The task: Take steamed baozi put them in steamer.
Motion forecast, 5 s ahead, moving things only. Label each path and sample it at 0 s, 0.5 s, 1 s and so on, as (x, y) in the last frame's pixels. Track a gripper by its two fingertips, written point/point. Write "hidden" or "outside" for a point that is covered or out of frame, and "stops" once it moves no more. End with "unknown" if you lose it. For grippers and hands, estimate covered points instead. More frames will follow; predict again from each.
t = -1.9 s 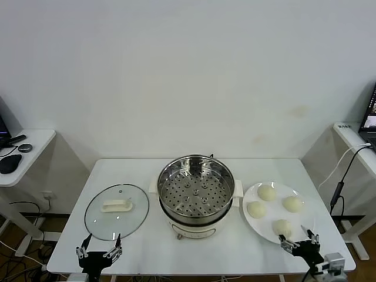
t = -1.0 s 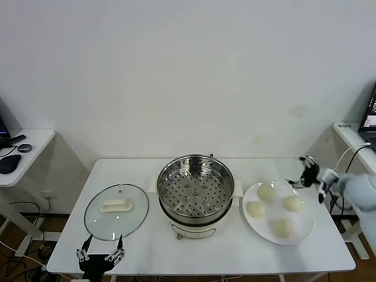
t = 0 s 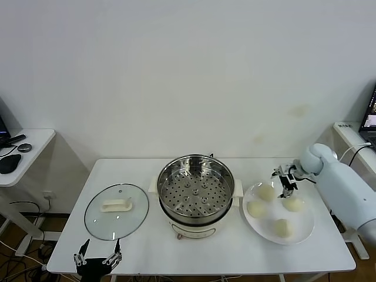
white baozi: (267, 192) (267, 192) (267, 192) (268, 193) (268, 181) (247, 151) (208, 142) (199, 154) (191, 167) (189, 173) (190, 175)
left gripper: (89, 239)/(119, 239) (90, 238)/(119, 238) (90, 238)/(120, 238) (92, 238)/(121, 238) (93, 237)/(122, 237) (91, 233)/(121, 232) (88, 231)/(118, 229) stops
right gripper: (278, 197)/(271, 177) (275, 199)/(267, 180) (272, 202)/(264, 183) (273, 201)/(266, 184) (272, 188)/(267, 174) (251, 158)/(246, 143) (214, 146)/(205, 132) (207, 156)/(195, 146) (200, 167)/(185, 161) (201, 173)/(179, 167) (207, 166)/(185, 153)

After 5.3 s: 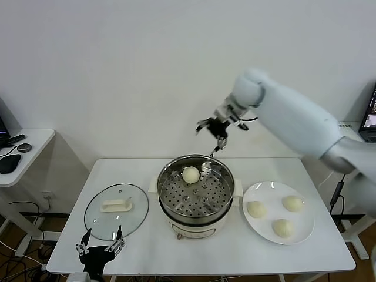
white baozi: (256, 209) (256, 209) (256, 209) (256, 209) (256, 209) (256, 209) (256, 209) (256, 205) (256, 188) (236, 174) (197, 182)
left gripper: (91, 228)/(120, 225) (92, 228)/(121, 225) (92, 229)/(122, 226) (90, 232)/(120, 229) (90, 233)/(120, 230) (90, 234)/(120, 231) (90, 234)/(120, 231) (92, 233)/(121, 231) (94, 228)/(123, 225) (95, 219)/(124, 217) (96, 213)/(126, 210)
right gripper: (212, 153)/(196, 133) (239, 171)/(228, 150) (261, 192)/(255, 171) (261, 210)/(255, 190) (261, 215)/(254, 196) (261, 217)/(255, 198) (261, 219)/(255, 200) (261, 212)/(257, 197) (260, 195)/(257, 180) (242, 180)/(238, 165) (204, 187)/(197, 172)

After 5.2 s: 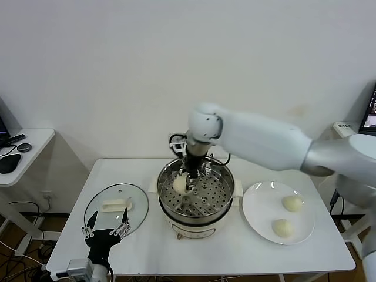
white baozi: (182, 184) (177, 189) (175, 192) stops
white baozi: (283, 228) (283, 228) (283, 228) (283, 228) (283, 228) (283, 228) (283, 228) (283, 228) (284, 224) (262, 189) (230, 153)
left gripper: (97, 210)/(126, 207) (98, 210)/(127, 207) (99, 211)/(128, 208) (99, 216)/(128, 213) (98, 223)/(127, 219) (97, 224)/(126, 221) (98, 226)/(126, 222) (98, 226)/(126, 223) (99, 226)/(127, 222) (97, 221)/(126, 217) (96, 217)/(125, 213)
right gripper: (189, 189)/(181, 175) (184, 193)/(177, 178) (186, 197)/(178, 176) (234, 175)/(225, 154) (287, 204)/(276, 183) (290, 228)/(279, 207) (289, 237)/(278, 217) (288, 238)/(276, 218) (287, 230)/(280, 216) (266, 194)/(259, 182) (236, 156)/(228, 145)

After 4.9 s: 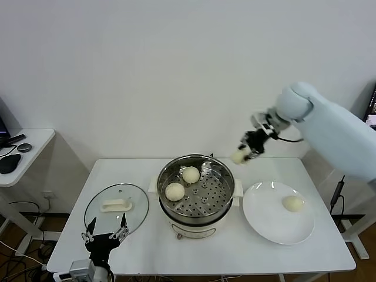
white baozi: (239, 156) (211, 174) (201, 195) (198, 201) (195, 204) stops
left gripper: (96, 217)/(125, 213) (99, 216)/(127, 211) (99, 215)/(128, 210) (102, 215)/(130, 211) (105, 215)/(132, 212) (106, 216)/(134, 213) (105, 218)/(132, 214) (104, 219)/(132, 215) stops
right gripper: (244, 160)/(238, 148) (221, 173)/(207, 166) (210, 192)/(196, 190) (213, 190)/(194, 185) (220, 183)/(194, 174) (238, 184)/(212, 170) (272, 195)/(255, 178) (299, 205)/(290, 185) (298, 211)/(290, 192) (297, 212)/(288, 194) (297, 209)/(290, 194)

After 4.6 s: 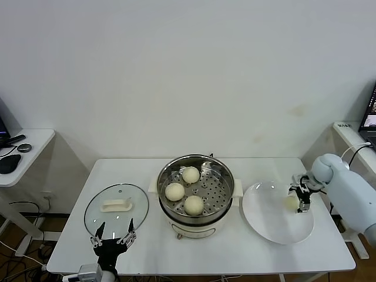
white baozi: (293, 203) (293, 202) (264, 179) (235, 157) (216, 168) (213, 180) (213, 184) stops
left gripper: (105, 221)/(132, 218) (105, 221)/(132, 218) (102, 217)/(130, 213) (100, 213)/(128, 209) (98, 209)/(126, 205) (96, 208)/(124, 203) (96, 209)/(125, 203) (96, 207)/(125, 202) (97, 200)/(121, 201) (98, 192)/(117, 200) (102, 189)/(114, 202)
right gripper: (297, 212)/(288, 194) (297, 208)/(290, 194) (268, 185)/(262, 171) (240, 163)/(233, 148) (223, 173)/(216, 158) (219, 184)/(213, 170) (220, 190)/(213, 173) (225, 177)/(214, 157) (244, 172)/(244, 161) (263, 167)/(275, 164) (279, 167)/(300, 171)

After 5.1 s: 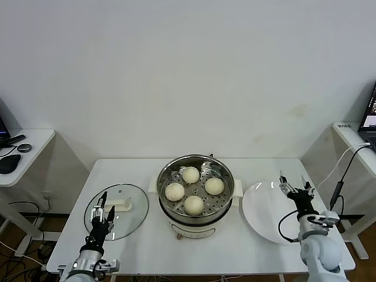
glass lid with white handle: (116, 211) (116, 211) (116, 211) (117, 211) (117, 210) (117, 209) (117, 208) (116, 208) (106, 205) (99, 198) (107, 190)
left gripper: (106, 191)/(114, 206) (105, 199)/(106, 211) (104, 192)/(106, 206) (104, 188)/(107, 204) (105, 185)/(108, 202) (105, 182)/(108, 200) (108, 186)/(109, 199) (109, 189)/(109, 200) (95, 186)/(97, 196) (83, 178)/(86, 188) (88, 170)/(91, 181)
right gripper: (281, 171)/(302, 175) (283, 182)/(305, 187) (286, 187)/(307, 192) (286, 189)/(308, 194) (287, 190)/(309, 196) (288, 192)/(310, 197) (287, 193)/(309, 198) (287, 193)/(309, 198) (285, 192)/(307, 197) (281, 193)/(303, 197) (279, 193)/(301, 197)

